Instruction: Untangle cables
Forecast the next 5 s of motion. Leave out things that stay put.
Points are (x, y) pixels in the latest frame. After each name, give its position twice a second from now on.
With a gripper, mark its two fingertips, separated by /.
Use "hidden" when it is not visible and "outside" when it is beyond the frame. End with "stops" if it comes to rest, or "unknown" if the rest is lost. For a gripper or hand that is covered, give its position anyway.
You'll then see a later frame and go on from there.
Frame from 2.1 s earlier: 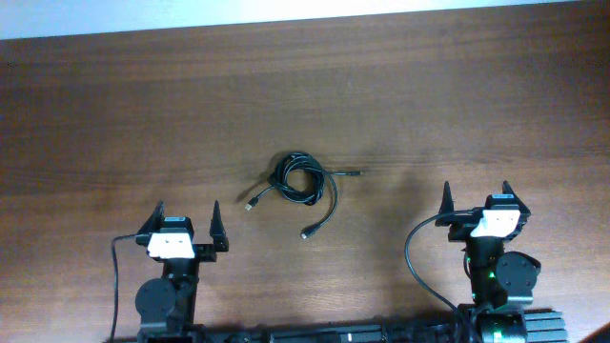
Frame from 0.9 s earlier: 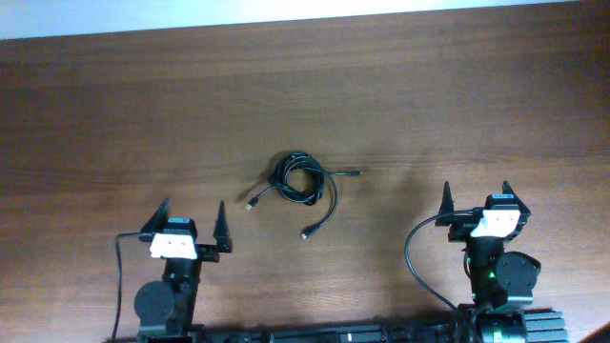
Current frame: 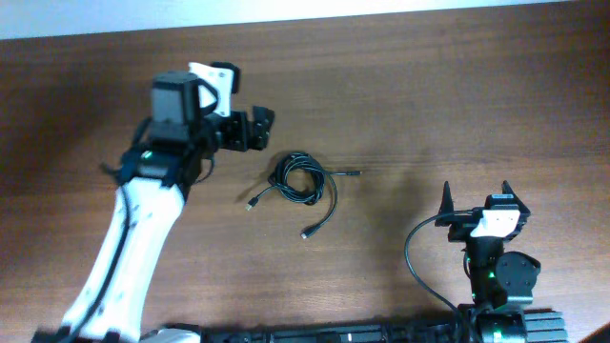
black cable 1: (301, 179) (302, 179) (295, 167) (289, 161) (285, 158) (281, 156) (283, 154) (284, 153) (272, 132) (272, 126) (289, 138)
black cable 2: (303, 185) (304, 185) (298, 174) (292, 166) (288, 162) (284, 158) (285, 157) (286, 156) (270, 134) (269, 127) (287, 143)
black cable 3: (295, 179) (297, 179) (290, 170) (284, 163) (280, 160) (277, 157) (278, 154) (280, 151) (265, 128) (266, 119) (286, 132)
robot's left gripper: (228, 111)/(273, 116) (285, 155)/(303, 167) (275, 168)/(275, 168) (265, 147)/(265, 147) (266, 150)/(266, 150) (265, 155)/(265, 155) (263, 156)/(263, 156) (272, 153)/(272, 153) (253, 134)/(253, 134) (228, 103)/(228, 103) (268, 123)/(268, 123)
robot's right gripper: (447, 184)/(499, 183) (447, 184)/(499, 183) (447, 184)/(499, 183) (405, 201)/(445, 180) (391, 175)/(414, 164) (324, 162)/(325, 134) (287, 157)/(310, 139) (300, 153)/(300, 152) (321, 148)/(322, 147) (342, 152)/(354, 150) (301, 144)/(322, 126)

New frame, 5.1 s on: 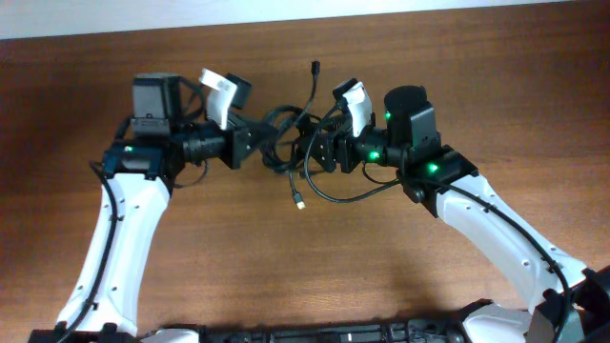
black cable 1: (291, 140) (300, 151) (303, 150) (289, 148) (263, 138) (254, 132) (260, 133) (264, 141) (265, 154) (266, 166) (286, 160)
black cable 2: (290, 145) (300, 155) (302, 153) (288, 151) (263, 141) (254, 136) (260, 138) (263, 145) (264, 157) (266, 169) (287, 162)
black cable 3: (289, 133) (299, 147) (302, 145) (289, 143) (262, 132) (253, 126) (261, 128) (264, 137) (264, 151) (264, 166) (272, 158)
robot's left gripper: (275, 131)/(275, 131) (291, 142)/(291, 142) (264, 141)/(290, 151) (296, 153)/(296, 153) (245, 131)/(245, 131) (223, 127)/(223, 127) (243, 123)/(243, 123) (279, 154)/(279, 154) (276, 130)/(276, 130) (236, 141)/(276, 127) (247, 166)/(266, 158)
robot's right gripper: (300, 143)/(320, 125) (310, 135)/(311, 134) (317, 130)/(318, 130) (312, 143)/(314, 141) (297, 171)/(313, 154) (284, 177)/(304, 162) (287, 128)/(305, 125) (305, 118)/(325, 117) (359, 118)/(376, 123) (310, 153)/(331, 150) (292, 161)/(317, 158)

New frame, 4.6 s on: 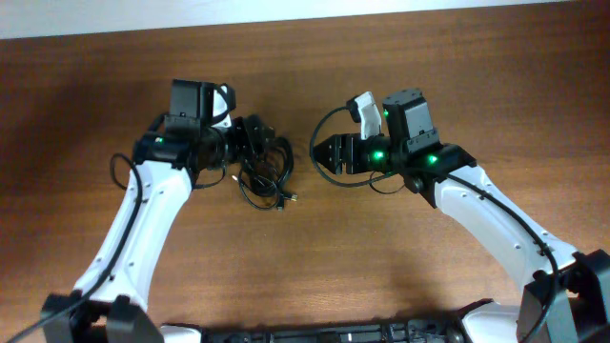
black cable 1: (266, 169) (292, 157) (317, 146) (343, 134) (308, 138) (274, 142) (250, 141) (268, 124) (257, 129) (252, 138) (251, 148)
black cable 2: (266, 171) (292, 159) (319, 147) (345, 135) (309, 139) (274, 143) (248, 142) (266, 122) (246, 127) (239, 133) (242, 139)
black cable 3: (264, 169) (274, 156) (284, 143) (294, 131) (277, 133) (260, 135) (249, 134) (262, 122) (242, 142) (233, 151) (232, 154)
robot's left gripper: (241, 148)/(270, 136) (252, 167)/(270, 160) (282, 170)/(285, 169) (223, 141)/(223, 141) (190, 142)/(202, 137) (181, 154)/(218, 126) (233, 136)/(247, 112) (273, 109)/(273, 109) (234, 97)/(234, 97) (210, 112)/(210, 112) (245, 119)/(245, 119)
robot's right gripper: (312, 154)/(334, 151) (285, 157)/(309, 156) (288, 158)/(291, 158) (379, 135)/(380, 136) (365, 140)/(384, 144) (313, 149)/(341, 134) (312, 137)/(340, 122) (320, 136)/(345, 132) (366, 157)/(366, 157) (386, 141)/(406, 147) (295, 147)/(302, 139)

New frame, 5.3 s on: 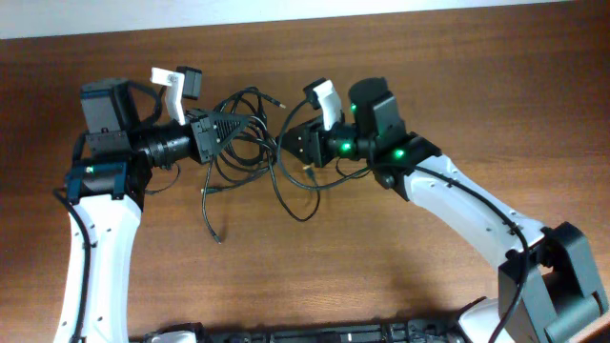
black cable 1: (251, 148) (247, 148) (243, 152) (254, 163) (275, 176) (275, 176) (275, 176) (275, 177) (277, 173) (284, 165) (310, 158)
black cable 2: (242, 139) (240, 140) (233, 148) (241, 160) (261, 169) (261, 169) (261, 169) (262, 169) (263, 167) (265, 160) (281, 155)
black cable 3: (232, 154) (230, 155) (226, 162) (230, 171) (240, 177) (240, 177) (240, 177) (240, 177) (240, 175) (241, 167) (234, 156)
robot's left gripper: (245, 120)/(245, 120) (244, 121)/(244, 121) (245, 127)/(245, 127) (220, 131)/(220, 131) (205, 144)/(247, 141) (250, 169)/(268, 159) (245, 173)/(263, 164) (239, 166)/(251, 162) (257, 136)/(257, 136) (258, 139)/(258, 139) (171, 147)/(171, 147)
robot's right gripper: (278, 140)/(288, 134) (272, 141)/(282, 134) (294, 148)/(294, 148) (366, 125)/(375, 126) (335, 141)/(350, 137) (335, 143)/(350, 139) (334, 143)/(351, 139) (333, 146)/(350, 142) (308, 157)/(325, 151) (265, 154)/(283, 151) (381, 114)/(381, 114)

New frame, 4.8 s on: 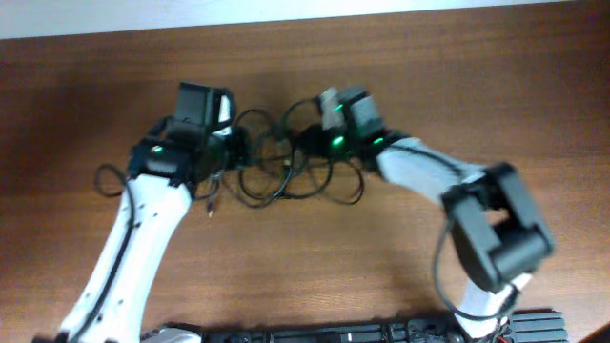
black cable 1: (291, 163) (350, 149) (391, 164) (441, 121) (492, 78) (528, 53) (542, 53) stops
black cable 2: (266, 158) (312, 150) (246, 168) (246, 168) (246, 168) (246, 168) (246, 168) (246, 168) (245, 168) (330, 133) (453, 113)
black cable 3: (244, 161) (214, 145) (150, 152) (162, 167) (175, 182) (183, 191) (183, 191) (183, 191) (185, 191) (179, 197) (175, 201)
robot's left gripper: (236, 149)/(236, 149) (89, 139)/(89, 139) (88, 137)/(88, 137) (205, 141)/(209, 138) (216, 147)/(220, 144) (214, 145)/(222, 141) (197, 148)/(233, 128) (171, 166)/(212, 147) (191, 167)/(222, 146) (225, 153)/(225, 153) (194, 162)/(194, 162)
robot's right gripper: (301, 138)/(301, 138) (443, 127)/(443, 127) (467, 126)/(467, 127) (530, 58)/(531, 58) outside (538, 51)/(585, 62) (377, 78)/(413, 77) (277, 144)/(301, 134) (283, 149)/(285, 149) (317, 157)/(317, 157) (514, 85)/(514, 85)

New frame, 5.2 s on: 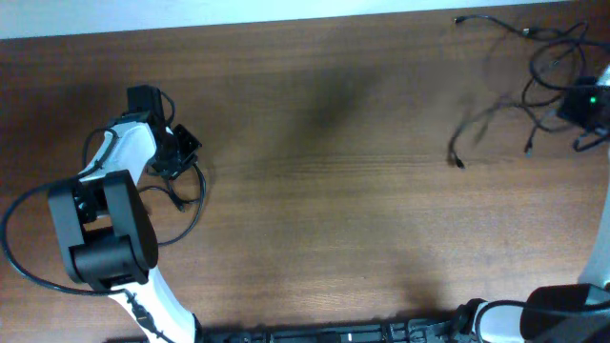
black cable 2: (510, 116) (579, 154) (581, 168) (581, 173) stops
black cable 3: (175, 201) (187, 194) (220, 161) (252, 143) (270, 149) (279, 160) (383, 86) (393, 92) (393, 93) (396, 43) (396, 81)
robot's left gripper: (194, 162)/(194, 162) (206, 158)/(206, 158) (251, 137)/(251, 137) (288, 89)/(288, 89) (284, 84)/(284, 84) (280, 91)/(281, 83) (244, 145)/(270, 130) (140, 154)/(199, 153) (124, 167)/(189, 167) stops
robot's right gripper: (587, 111)/(588, 111) outside (586, 151)/outside (443, 106)/(482, 111) (293, 146)/(314, 117) (304, 143)/(304, 143) (399, 63)/(399, 63) (412, 68)/(412, 68) (413, 58)/(413, 58) outside (426, 58)/(439, 53)

